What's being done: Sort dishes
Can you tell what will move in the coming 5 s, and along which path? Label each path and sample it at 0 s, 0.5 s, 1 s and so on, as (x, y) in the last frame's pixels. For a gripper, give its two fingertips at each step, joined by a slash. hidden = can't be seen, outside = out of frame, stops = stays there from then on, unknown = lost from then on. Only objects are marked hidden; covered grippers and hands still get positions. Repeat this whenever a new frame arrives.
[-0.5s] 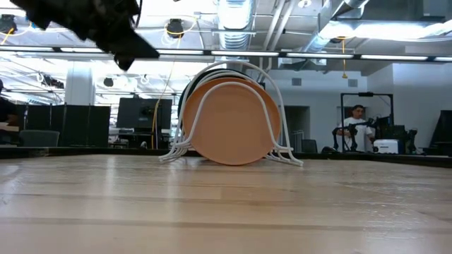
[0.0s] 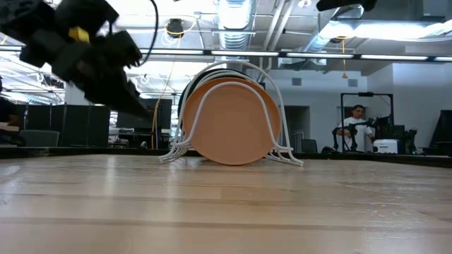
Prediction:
robot's left gripper: (150, 118)/(150, 118) (169, 159)/(169, 159) (170, 160)/(170, 160) (166, 158)/(166, 158) (154, 86)/(154, 86) (124, 22)/(124, 22) (116, 35)/(116, 35) (111, 51)/(111, 51) (112, 55)/(112, 55) stops
robot's right gripper: (317, 6)/(317, 6) (316, 6)/(316, 6) (316, 6)/(316, 6) (316, 6)/(316, 6) outside outside (346, 10)/(346, 10) (339, 67)/(339, 67) (335, 72)/(335, 72) (344, 80)/(344, 80) (348, 64)/(348, 64)

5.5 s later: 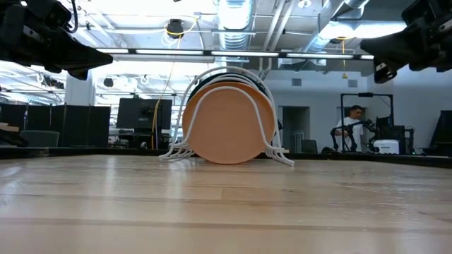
robot's left gripper: (112, 58)/(112, 58) (112, 59)/(112, 59) (112, 59)/(112, 59) (112, 59)/(112, 59) (112, 58)/(112, 58) (116, 58)/(116, 58) (117, 63)/(117, 63) (119, 67)/(119, 67) stops
robot's right gripper: (362, 46)/(362, 46) (375, 41)/(375, 41) (371, 44)/(371, 44) (367, 53)/(367, 53) stops

